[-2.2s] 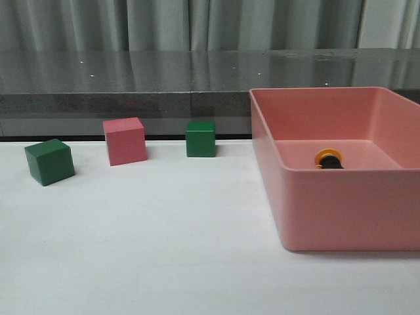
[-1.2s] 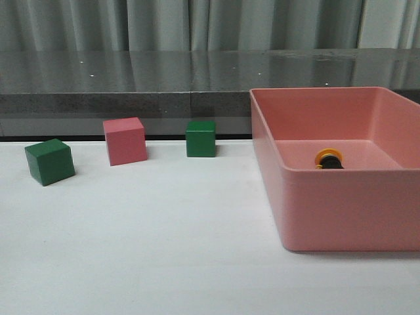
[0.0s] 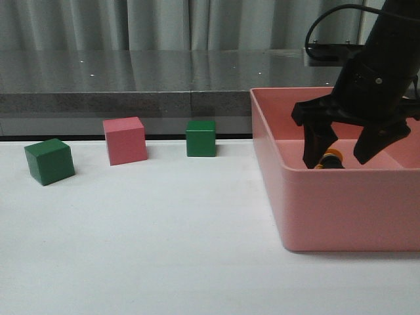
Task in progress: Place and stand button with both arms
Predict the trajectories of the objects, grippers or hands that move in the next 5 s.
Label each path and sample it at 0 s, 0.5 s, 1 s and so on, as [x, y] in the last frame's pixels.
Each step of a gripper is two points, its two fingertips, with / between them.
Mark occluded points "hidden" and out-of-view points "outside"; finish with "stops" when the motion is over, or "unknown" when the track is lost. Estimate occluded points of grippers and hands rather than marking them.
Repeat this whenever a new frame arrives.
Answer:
yellow-capped push button: [331, 167] [331, 167] [306, 112] [275, 43] [210, 95] [137, 178] [121, 208] stops
robot's right gripper: [312, 164]/[352, 160] [317, 171]/[355, 169] [322, 172]/[347, 171] [279, 44]/[301, 42] [134, 117]/[148, 106] [114, 214]/[120, 194] [109, 208]/[120, 181] [198, 34]/[198, 34] outside outside outside

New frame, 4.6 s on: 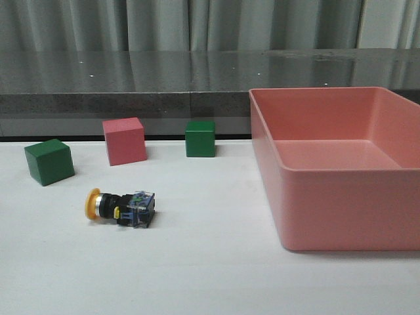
yellow-capped push button: [121, 208] [121, 208] [121, 208] [121, 208] [121, 208] [121, 208] [121, 208] [121, 208] [115, 200] [105, 186] [91, 164]
robot's left gripper: outside outside outside outside/[11, 70] [81, 111]/[92, 127] [93, 124]/[94, 135] [105, 150]/[95, 169] [107, 184]/[94, 203] [103, 215]/[96, 226] [80, 168]/[72, 177] [79, 138]/[67, 152]

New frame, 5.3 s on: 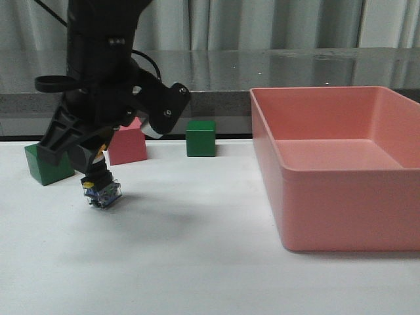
robot's left gripper: [95, 148]/[83, 163] [96, 151]/[83, 167] [95, 148]/[70, 176] [8, 64]/[5, 81] outside outside outside outside outside stops

